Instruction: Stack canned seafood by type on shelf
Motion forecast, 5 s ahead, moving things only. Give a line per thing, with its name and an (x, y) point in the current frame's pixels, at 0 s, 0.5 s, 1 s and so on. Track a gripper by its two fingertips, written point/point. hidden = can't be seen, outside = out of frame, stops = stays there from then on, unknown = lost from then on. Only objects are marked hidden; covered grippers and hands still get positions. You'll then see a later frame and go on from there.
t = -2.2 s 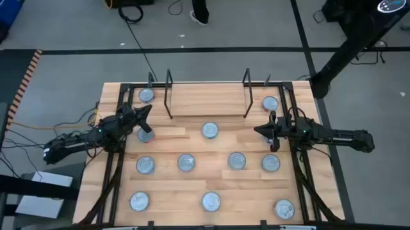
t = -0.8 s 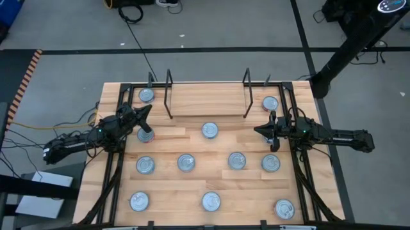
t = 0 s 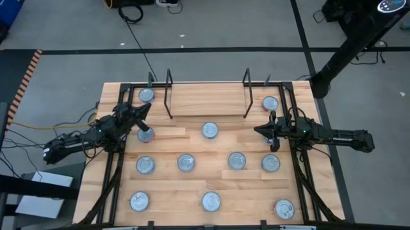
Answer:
robot's left gripper: (152, 105)/(152, 105) (154, 108)/(154, 108) (164, 106)/(164, 107) (183, 115)/(183, 115) (183, 130)/(183, 130) (189, 134)/(189, 134) (187, 146)/(187, 146) (184, 150)/(184, 150) (182, 152)/(182, 155) (184, 156)/(185, 159) (187, 158)/(187, 158)

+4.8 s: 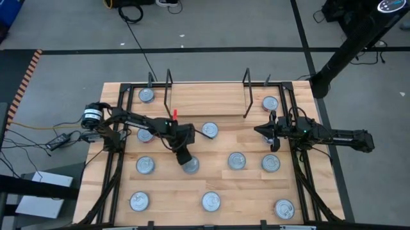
silver-topped seafood can: (190, 165) (193, 163) (211, 153) (211, 152) (212, 151) (212, 151) (212, 151) (212, 151) (213, 151) (217, 151) (218, 151)
robot's left gripper: (186, 157)/(186, 158) (192, 155)/(192, 155) (208, 141)/(208, 141) (209, 138)/(209, 138) (217, 140)/(217, 140) (216, 141)/(216, 141) (211, 143)/(211, 143) (202, 144)/(204, 145) (204, 146)/(206, 148) (205, 145)/(208, 147) (208, 145)/(211, 147)
robot's right gripper: (254, 129)/(254, 128) (254, 129)/(254, 128) (254, 129)/(254, 128) (254, 127)/(254, 126) (255, 125)/(255, 124) (269, 110)/(269, 109) (260, 110)/(260, 110) (258, 111)/(258, 111) (253, 125)/(253, 125) stops

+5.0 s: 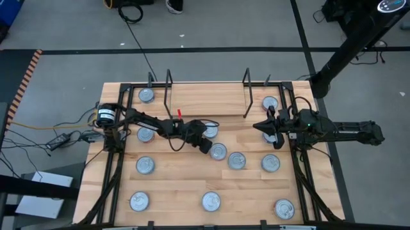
silver-topped seafood can: (218, 151) (218, 151) (217, 151) (219, 155) (221, 159) (223, 165) (223, 174) (221, 173) stops
robot's left gripper: (208, 145)/(211, 147) (212, 144)/(215, 146) (207, 145)/(210, 147) (209, 149)/(209, 149) (211, 153)/(211, 153) (220, 153)/(220, 153) (222, 152)/(222, 152) (220, 161)/(220, 161) (214, 161)/(214, 161) (211, 157)/(211, 157) (211, 158)/(211, 158)
robot's right gripper: (252, 126)/(252, 126) (252, 125)/(252, 125) (252, 124)/(252, 124) (252, 124)/(252, 124) (252, 125)/(252, 125) (252, 125)/(252, 125) (251, 129)/(251, 128) (246, 147)/(246, 146) (232, 172)/(232, 172) (228, 185)/(228, 184) (223, 183)/(223, 183)

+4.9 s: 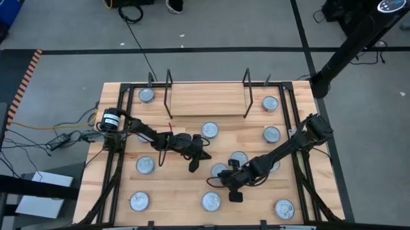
silver-topped seafood can: (220, 172) (220, 169) (218, 168) (216, 168) (215, 168) stops
robot's left gripper: (211, 158)/(211, 158) (218, 156)/(218, 156) (217, 161)/(217, 161) (216, 164)/(216, 164) (214, 166)/(214, 166) (214, 166)/(214, 166) (210, 158)/(210, 158) (210, 151)/(210, 151) (204, 151)/(204, 151) (202, 160)/(202, 164) (205, 158)/(206, 168)
robot's right gripper: (224, 184)/(224, 184) (222, 182)/(222, 181) (220, 178)/(220, 178) (218, 174)/(218, 173) (216, 171)/(216, 171) (215, 168)/(215, 168) stops

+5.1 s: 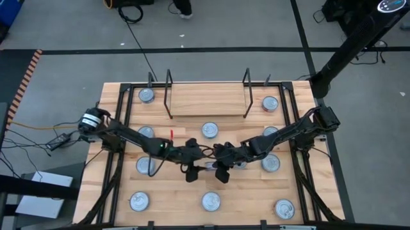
silver-topped seafood can: (213, 166) (213, 165) (212, 165) (211, 163) (210, 160) (208, 156) (204, 153) (206, 152) (205, 153) (203, 153) (202, 139)
robot's left gripper: (206, 157)/(207, 169) (209, 156)/(209, 167) (210, 160)/(210, 171) (210, 163)/(210, 169) (210, 165)/(210, 168) (208, 164)/(208, 164) (197, 158)/(197, 158) (190, 154)/(190, 154) (190, 152)/(190, 152) (191, 151)/(191, 151) (192, 139)/(192, 139)
robot's right gripper: (213, 166)/(213, 165) (212, 165)/(212, 165) (212, 165)/(212, 165) (212, 164)/(212, 164) (211, 165)/(212, 165) (211, 163)/(211, 162) (208, 154)/(210, 149) (203, 153)/(207, 144) (205, 158)/(210, 147) (205, 157)/(208, 149) (204, 147)/(205, 142)

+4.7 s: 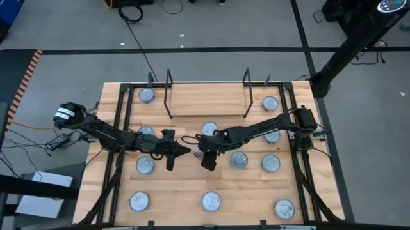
silver-topped seafood can: (202, 153) (202, 131) (202, 108) (202, 86) (204, 95) (207, 96) (207, 95) (207, 95) (208, 95) (208, 95) (222, 89)
robot's left gripper: (191, 150)/(191, 150) (192, 129)/(192, 129) (193, 112)/(193, 112) stops
robot's right gripper: (204, 156)/(206, 151) (204, 126)/(206, 121) (196, 79)/(199, 79) (201, 87)/(206, 88) (205, 95)/(210, 96) (208, 96)/(216, 96) (205, 97)/(208, 96) (204, 90)/(204, 90) (206, 99)/(206, 99) (212, 99)/(212, 99) (227, 93)/(227, 93)

